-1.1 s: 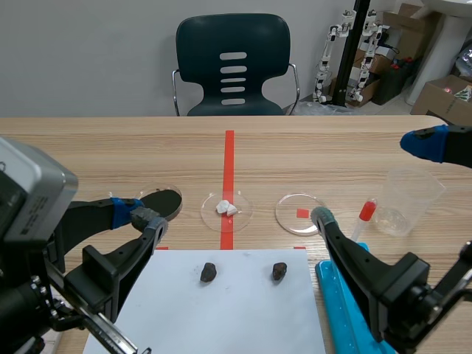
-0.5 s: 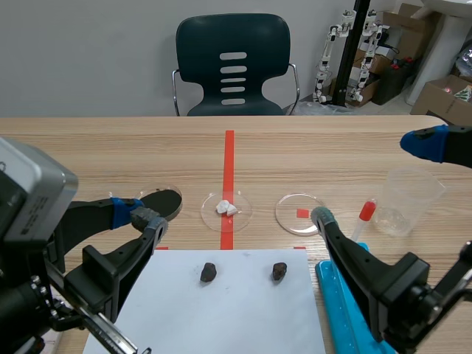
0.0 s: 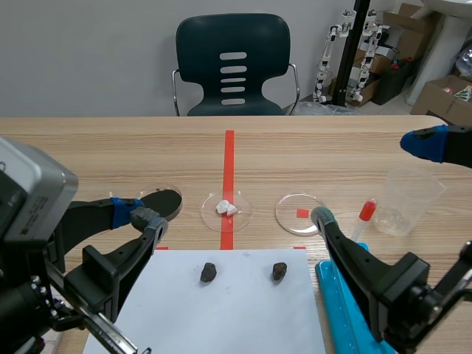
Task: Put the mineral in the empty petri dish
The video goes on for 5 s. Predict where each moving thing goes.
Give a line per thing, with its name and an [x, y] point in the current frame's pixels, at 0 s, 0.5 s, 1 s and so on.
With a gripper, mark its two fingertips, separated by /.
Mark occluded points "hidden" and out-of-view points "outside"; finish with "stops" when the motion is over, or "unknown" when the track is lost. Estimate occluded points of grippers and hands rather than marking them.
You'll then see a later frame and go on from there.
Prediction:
dark grey mineral: [143, 217] [143, 217] [143, 217] [142, 221] [137, 235] [129, 234] hidden hidden hidden hidden hidden
robot's left gripper: [138, 209]/[152, 219] [138, 209]/[152, 219] [138, 211]/[152, 220] [138, 211]/[152, 220] [134, 232]/[147, 241] [124, 234]/[136, 240] [109, 200]/[120, 202] [91, 183]/[102, 184] [84, 187]/[95, 188] [84, 204]/[94, 205] [92, 205]/[102, 205]

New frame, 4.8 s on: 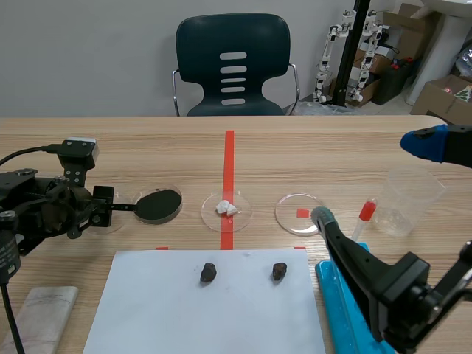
robot's left gripper: [92, 205]/[102, 205] [91, 206]/[104, 206] [84, 207]/[111, 207] [77, 202]/[119, 202] [71, 200]/[125, 200] stops

